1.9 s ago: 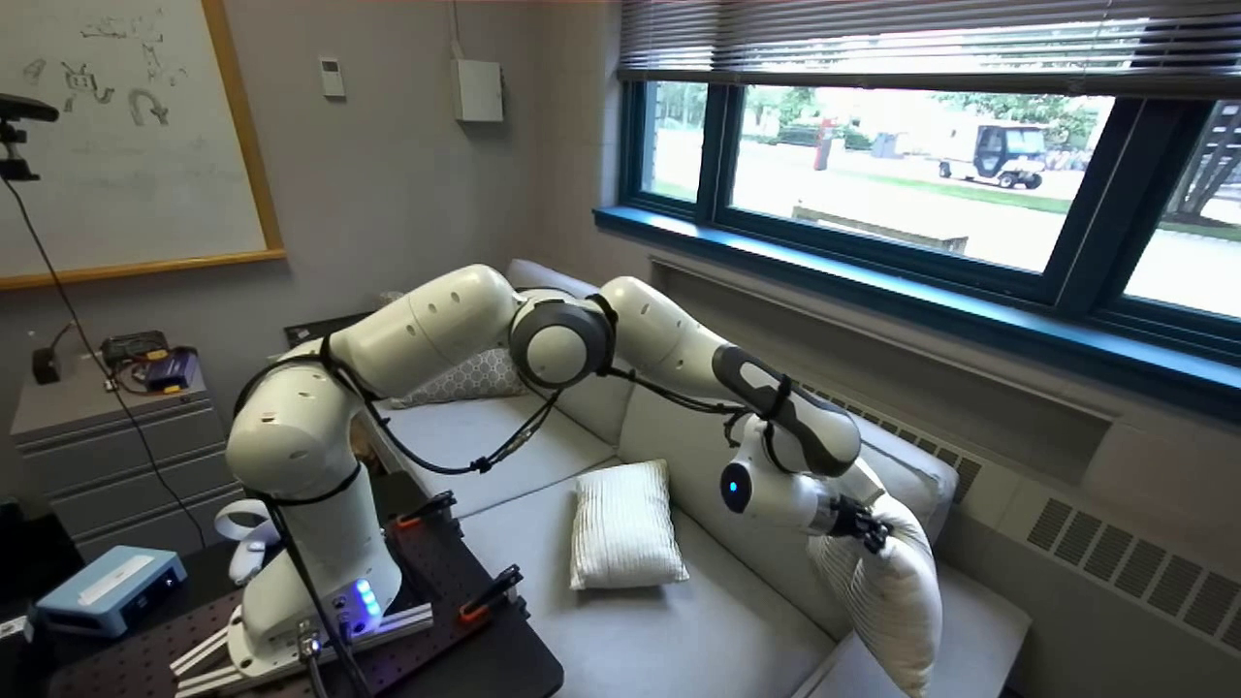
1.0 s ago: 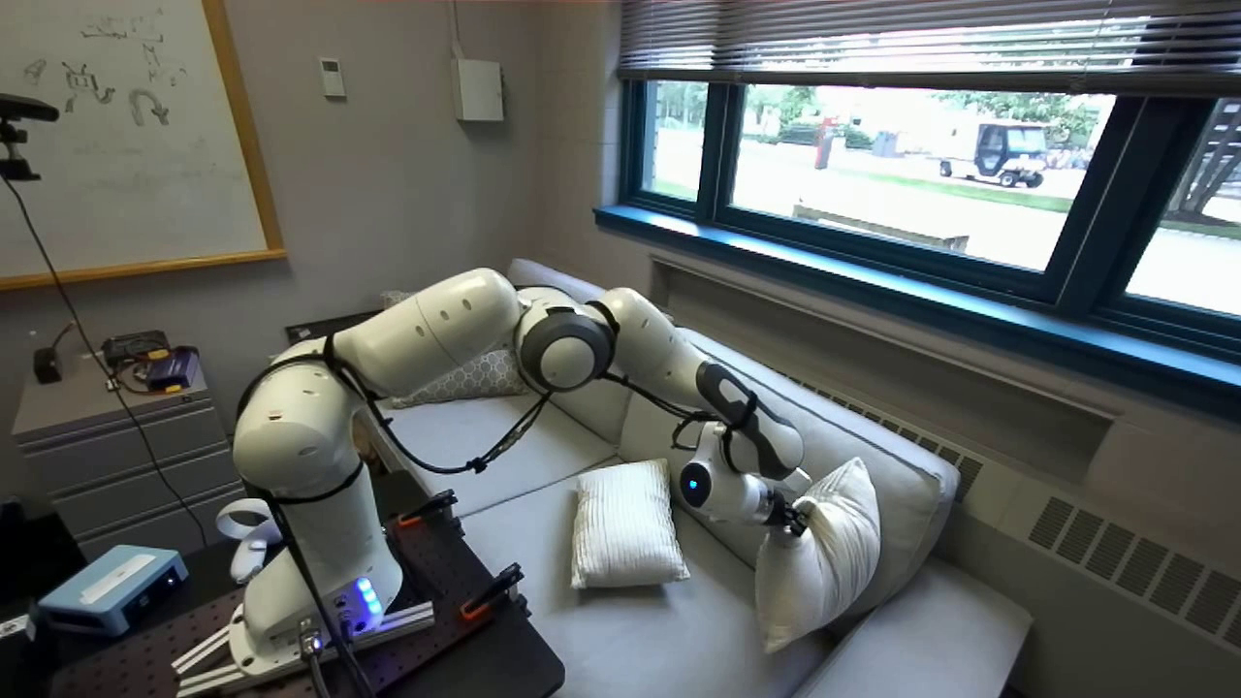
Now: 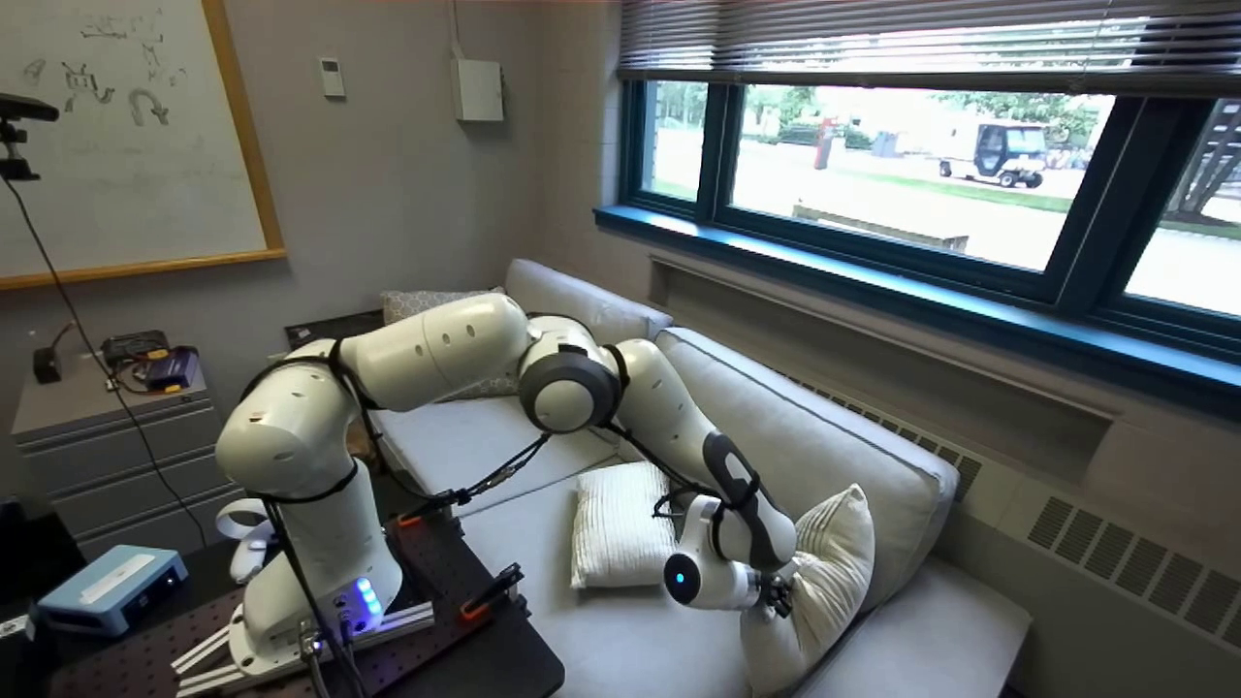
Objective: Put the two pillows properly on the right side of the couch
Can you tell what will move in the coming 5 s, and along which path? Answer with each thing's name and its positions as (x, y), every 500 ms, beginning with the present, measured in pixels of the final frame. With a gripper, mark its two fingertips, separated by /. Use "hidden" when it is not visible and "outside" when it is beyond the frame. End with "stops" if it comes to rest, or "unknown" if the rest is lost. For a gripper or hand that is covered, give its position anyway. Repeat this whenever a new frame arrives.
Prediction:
white striped pillow: (809, 589) (798, 564) (785, 568) (787, 579) (774, 585) (749, 585) (753, 603) (769, 623) (781, 636) stops
gripper: (781, 587)/(784, 590) (769, 534)/(772, 536) (744, 551)/(747, 553) (748, 572)/(751, 575) (758, 585)/(761, 588) (736, 590)/(740, 593) (743, 612)/(746, 615) (760, 637)/(764, 641) (773, 666)/(776, 670) (771, 644)/(795, 669) (770, 634)/(813, 673)

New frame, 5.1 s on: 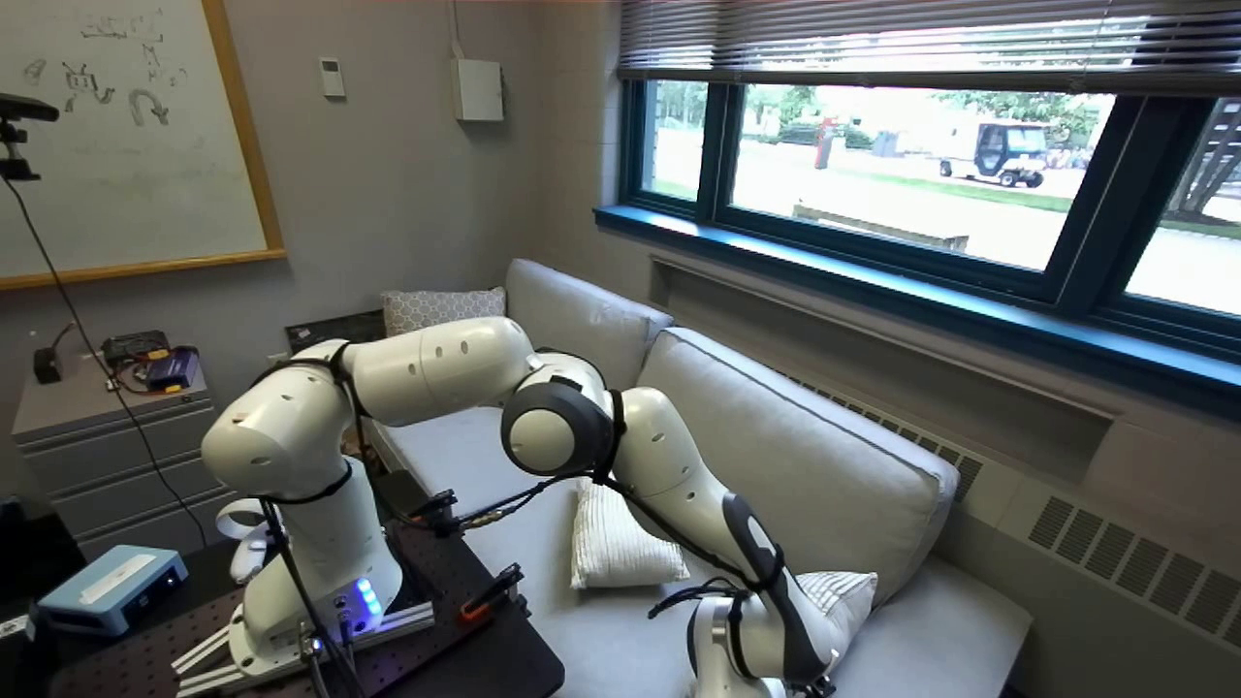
gripper: (775, 634)/(820, 673) (813, 609)/(865, 636) (782, 522)/(830, 522) (702, 478)/(738, 465) (645, 500)/(674, 480) (640, 512)/(668, 491) (658, 493)/(689, 477) (648, 487)/(679, 482) (622, 482)/(650, 485) (627, 502)/(655, 508) (623, 514)/(652, 518)

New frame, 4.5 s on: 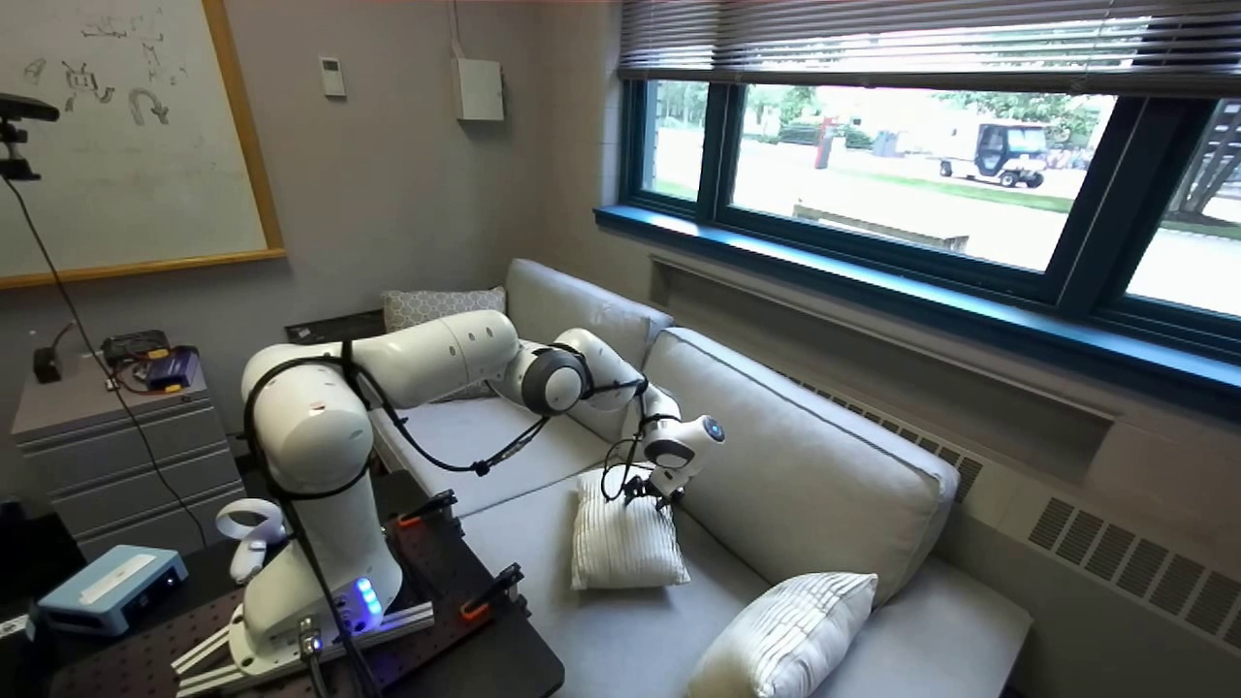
white striped pillow: (626, 529) (625, 531) (623, 533) (623, 533) (627, 530) (654, 525) (677, 520) (688, 516) (699, 507) (711, 491) (722, 487)
gripper: (626, 501)/(655, 506) (624, 514)/(653, 518) (619, 518)/(644, 523) (627, 525)/(636, 527) (632, 524)/(634, 524) (666, 504)/(668, 504) (709, 488)/(712, 487) (714, 482)/(716, 482) (702, 475)/(704, 475) (732, 455)/(734, 456) (736, 451)/(737, 452)

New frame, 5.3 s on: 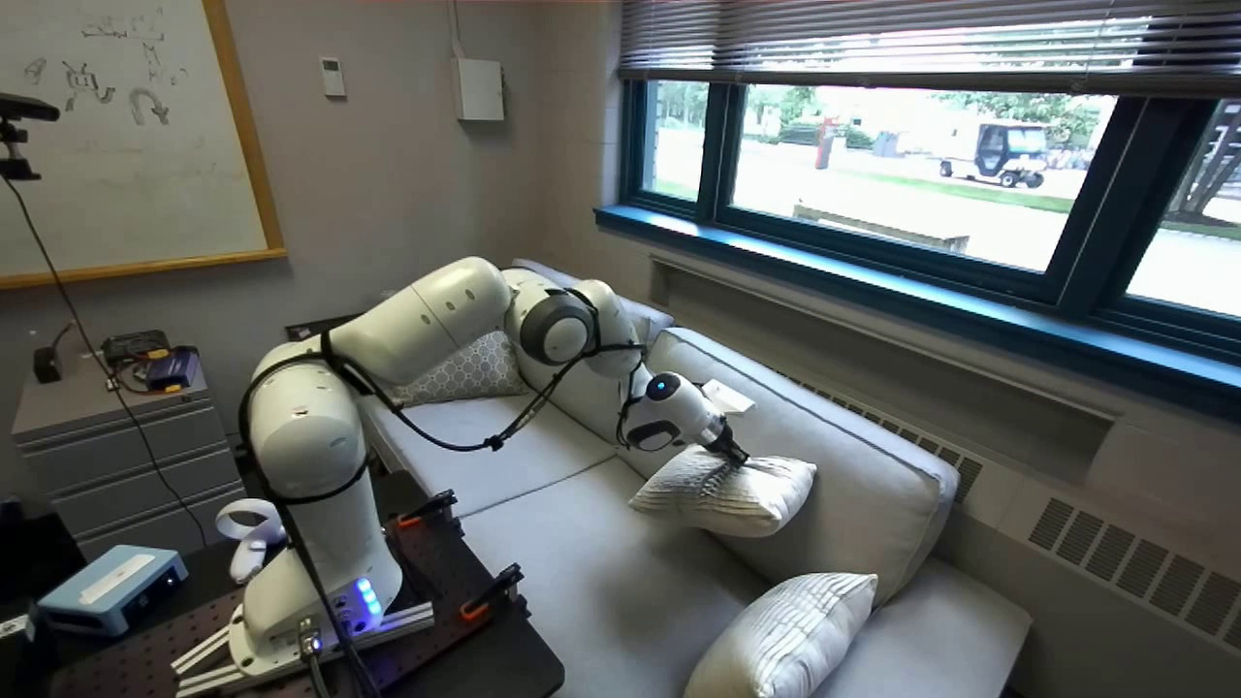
white striped pillow: (725, 491) (727, 492) (723, 517) (719, 542) (740, 549) (783, 540) (857, 544) (892, 565) (911, 553) (887, 522) (826, 485)
gripper: (742, 459)/(743, 460) (741, 462)/(743, 463) (722, 491)/(725, 492) (727, 549)/(729, 551) (755, 592)/(758, 594) (784, 609)/(786, 611) (832, 602)/(835, 603) (872, 572)/(875, 573) (883, 518)/(886, 518) (860, 487)/(862, 486) (797, 442)/(799, 441)

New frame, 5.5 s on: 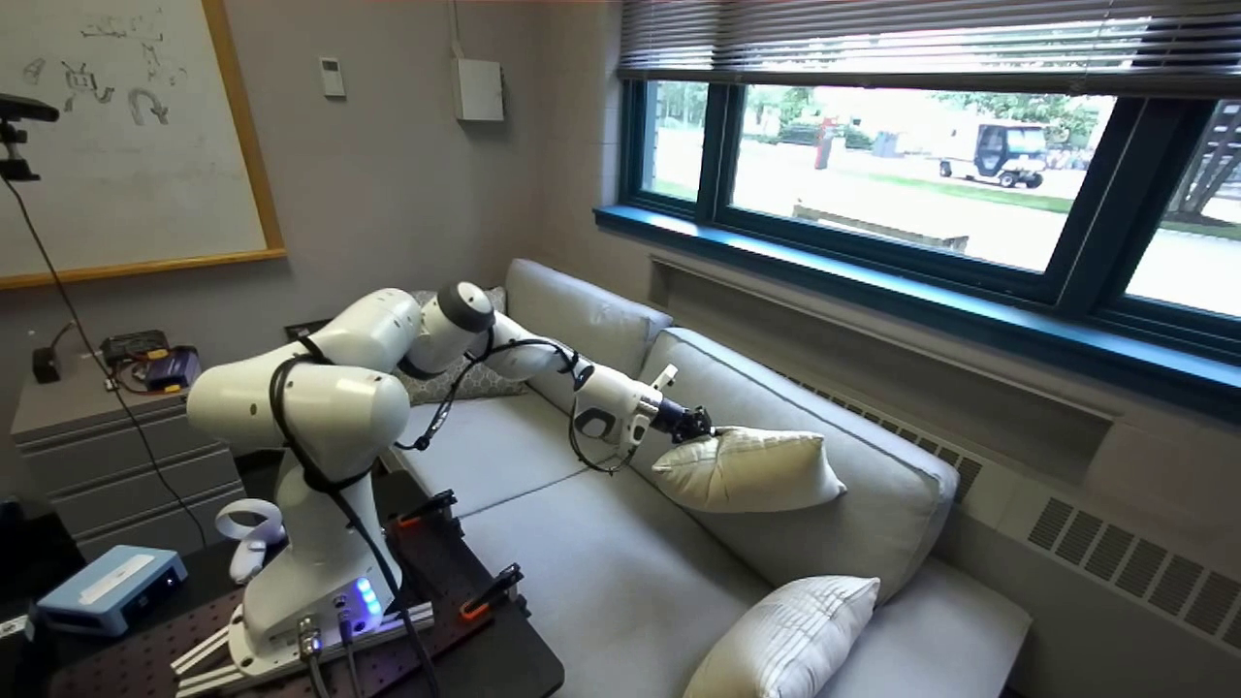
white striped pillow: (748, 471) (688, 500) (628, 529) (590, 545) (603, 543) (630, 556) (665, 565) (699, 574) (708, 585) (694, 599) (682, 611)
gripper: (717, 435)/(719, 434) (627, 469)/(628, 468) (575, 513)/(577, 512) (559, 526)/(560, 525) (577, 515)/(578, 514) (641, 519)/(643, 519) (706, 528)/(708, 529) (715, 536)/(716, 537) (699, 558)/(700, 559) (690, 569)/(691, 571) (674, 583)/(674, 585)

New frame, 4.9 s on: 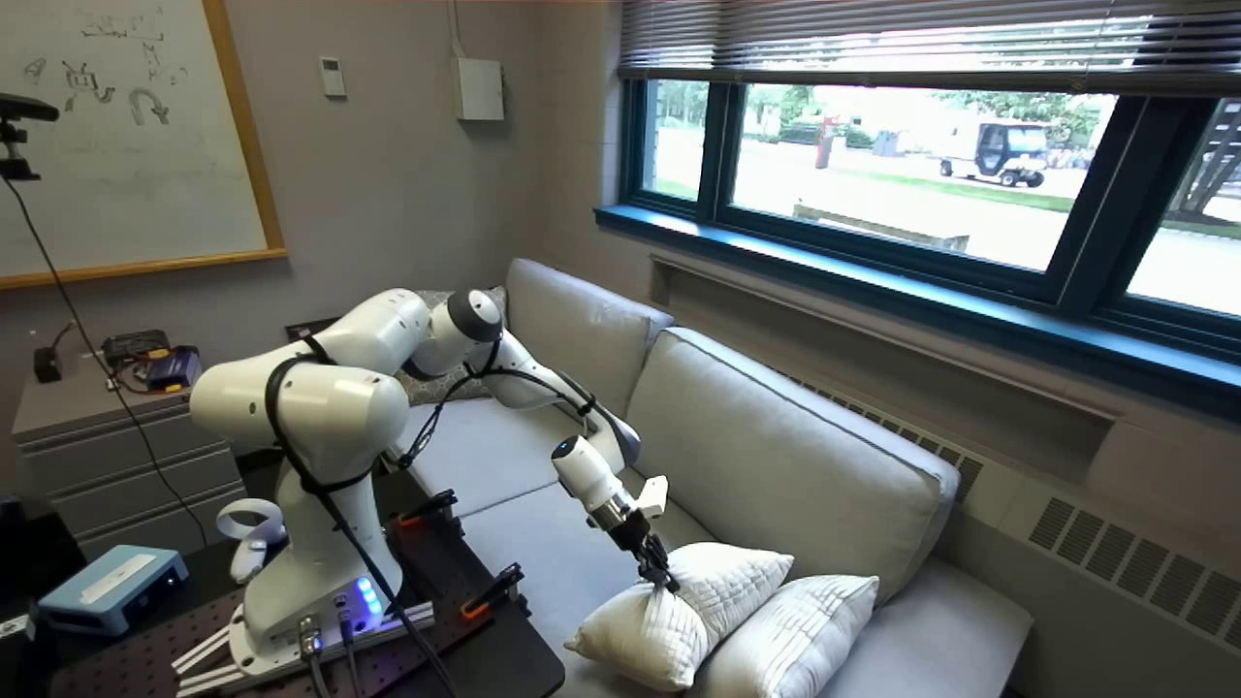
white striped pillow: (683, 611) (681, 609) (694, 596) (715, 578) (721, 582) (721, 584) (719, 585) stops
gripper: (676, 583)/(676, 585) (675, 578)/(675, 579) (693, 556)/(693, 557) (718, 537)/(718, 538) (721, 554)/(721, 556) (719, 553)/(720, 559) (720, 534)/(727, 552) (727, 462)/(740, 476) (701, 391)/(722, 398) (691, 372)/(720, 376) (660, 395)/(693, 397)

